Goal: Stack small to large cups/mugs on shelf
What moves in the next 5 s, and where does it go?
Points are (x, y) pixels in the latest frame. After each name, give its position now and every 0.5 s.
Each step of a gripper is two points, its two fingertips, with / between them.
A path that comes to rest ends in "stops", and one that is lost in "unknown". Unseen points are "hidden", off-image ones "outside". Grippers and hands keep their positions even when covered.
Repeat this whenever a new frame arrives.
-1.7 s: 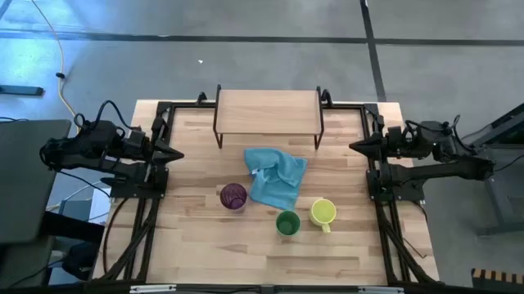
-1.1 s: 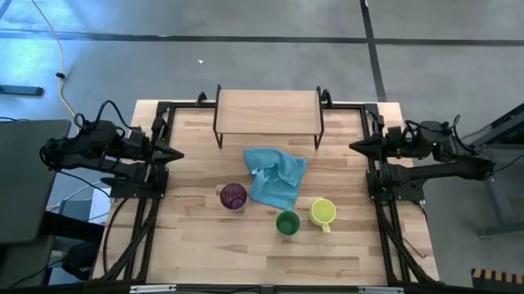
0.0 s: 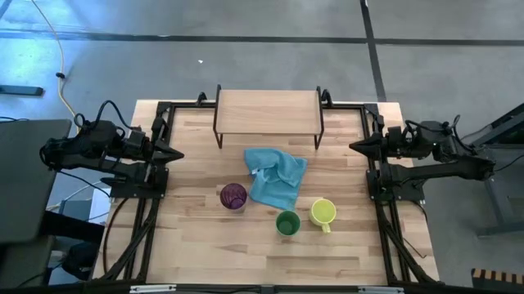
robot's left gripper: (186, 156)/(186, 156) (186, 156)/(186, 156) (185, 155)/(185, 155) (184, 155)/(184, 155) (192, 155)/(192, 155) (226, 176)/(226, 176) (227, 173)/(227, 173) (224, 185)/(224, 185) (225, 173)/(225, 173) (220, 188)/(220, 188) (222, 177)/(222, 177)
robot's right gripper: (347, 146)/(347, 146) (347, 146)/(347, 146) (347, 146)/(347, 146) (347, 146)/(347, 146) (348, 136)/(348, 136) (340, 139)/(340, 139) (336, 148)/(336, 148) (319, 158)/(319, 158) (324, 150)/(324, 150) (329, 170)/(329, 170) (337, 181)/(337, 181)

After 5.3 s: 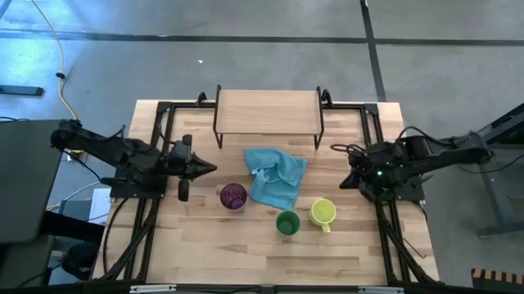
robot's right gripper: (340, 188)/(340, 188) (328, 202)/(328, 202) (325, 201)/(324, 195) (326, 200)/(326, 193) (329, 202)/(329, 196) (326, 199)/(326, 193) (323, 201)/(324, 195) (322, 200)/(322, 194) (321, 202)/(321, 196) (321, 203)/(321, 197) (321, 203)/(321, 201)

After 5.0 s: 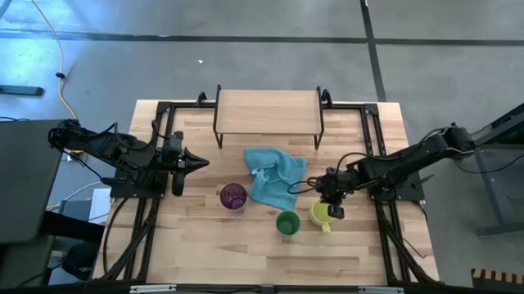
yellow-green mug: (323, 213) (321, 214) (319, 193) (316, 172) (311, 149) (304, 127) (300, 115) (298, 109) (299, 106) stops
robot's right gripper: (321, 203)/(321, 201) (320, 201)/(320, 201) (319, 188)/(319, 188) (318, 158)/(318, 158) (306, 134)/(306, 134) (302, 115)/(302, 115) (298, 103)/(298, 103) (298, 98)/(298, 98) stops

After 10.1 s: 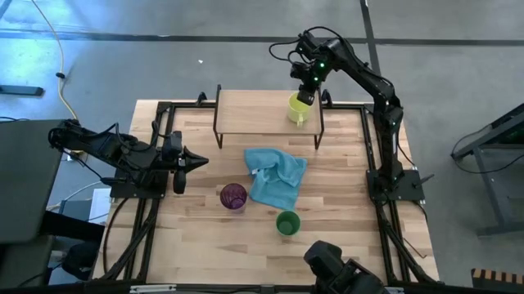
robot's left gripper: (209, 161)/(209, 161) (209, 161)/(209, 161) (209, 161)/(209, 161) (209, 161)/(209, 161) (209, 161)/(209, 161) (209, 161)/(209, 161) (209, 161)/(209, 161) (211, 160)/(211, 160) (215, 163)/(215, 163) (221, 169)/(221, 169) (245, 190)/(245, 190)
robot's right gripper: (300, 98)/(300, 96) (300, 98)/(300, 95) (300, 98)/(301, 96) (301, 93)/(302, 91) (304, 92)/(305, 89) (309, 86)/(310, 84) (314, 79)/(315, 77) (318, 82)/(318, 79) (326, 100)/(325, 99) (332, 112)/(331, 111) (340, 115)/(339, 113)

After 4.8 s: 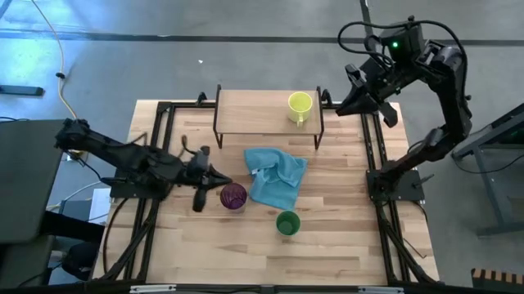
robot's left gripper: (233, 182)/(233, 182) (257, 196)/(257, 196) (255, 192)/(255, 192) (248, 190)/(248, 190) (237, 185)/(237, 185) (233, 183)/(233, 183) (224, 179)/(224, 179) stops
robot's right gripper: (338, 114)/(337, 113) (339, 114)/(338, 113) (333, 145)/(333, 144) (321, 169)/(321, 168) (311, 193)/(311, 191) (305, 203)/(305, 201) (297, 209)/(297, 204) (293, 217)/(293, 212) (290, 214)/(290, 209) (291, 217)/(290, 212) (289, 218)/(287, 212)

